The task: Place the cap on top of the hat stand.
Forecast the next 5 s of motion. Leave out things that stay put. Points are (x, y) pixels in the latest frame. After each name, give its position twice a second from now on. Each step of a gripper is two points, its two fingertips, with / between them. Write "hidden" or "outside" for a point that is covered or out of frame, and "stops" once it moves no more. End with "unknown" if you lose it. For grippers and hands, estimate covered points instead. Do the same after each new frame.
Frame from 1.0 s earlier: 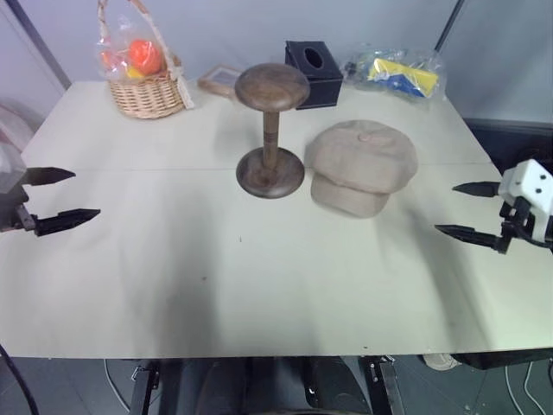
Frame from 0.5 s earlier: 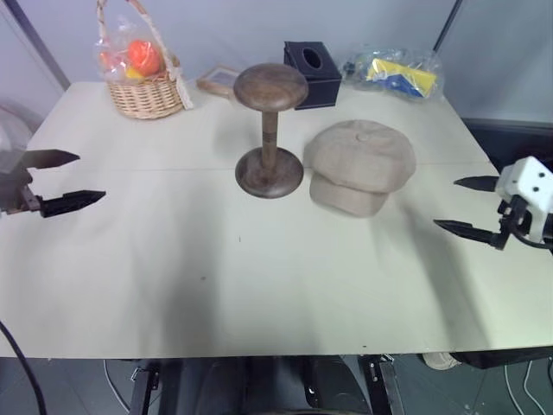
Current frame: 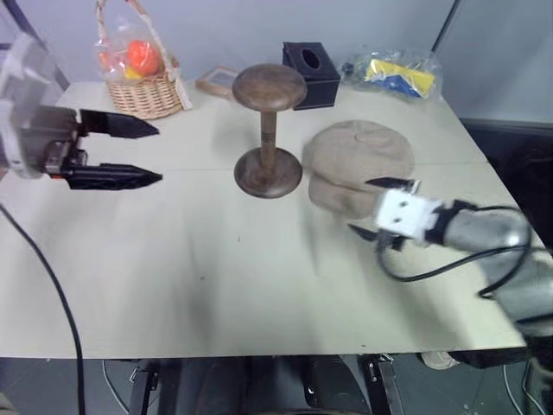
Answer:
beige cap: (359, 168) (359, 168) (357, 166) (355, 164) (359, 156) (328, 2) (253, 76) (245, 112) (252, 115) (258, 118) (263, 120)
left gripper: (160, 132)/(163, 177) (200, 147)/(195, 191) (199, 143)/(195, 186) (200, 143)/(197, 185) (194, 128)/(194, 170) (127, 78)/(144, 120) (71, 54)/(97, 93) (79, 52)/(104, 92) (101, 101)/(124, 141) (121, 157)/(144, 198) (160, 212)/(184, 252)
right gripper: (365, 182)/(347, 224) (343, 188)/(333, 218) (343, 187)/(338, 208) (346, 186)/(345, 195) (360, 171)/(360, 177) (373, 0)/(373, 3) (273, 88)/(276, 94) (258, 134)/(261, 140) (292, 138)/(293, 159) (333, 145)/(332, 184) (372, 151)/(374, 204)

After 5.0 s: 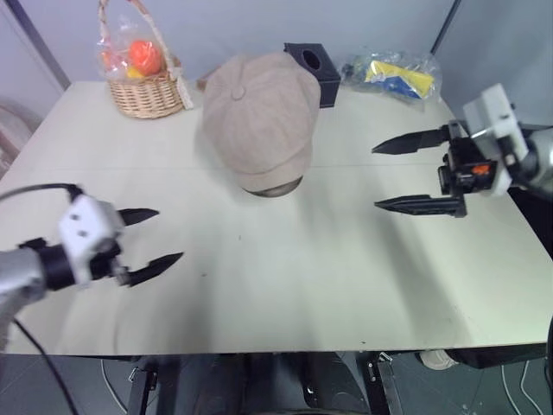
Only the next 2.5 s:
left gripper: (160, 212)/(184, 252) (218, 171)/(243, 207) (264, 162)/(278, 190) (268, 170)/(268, 181) (266, 171)/(265, 180) (257, 168)/(255, 176)
right gripper: (372, 151)/(374, 204) (393, 129)/(398, 181) (405, 123)/(402, 171) (411, 116)/(404, 165) (418, 112)/(409, 162) (419, 114)/(406, 163)

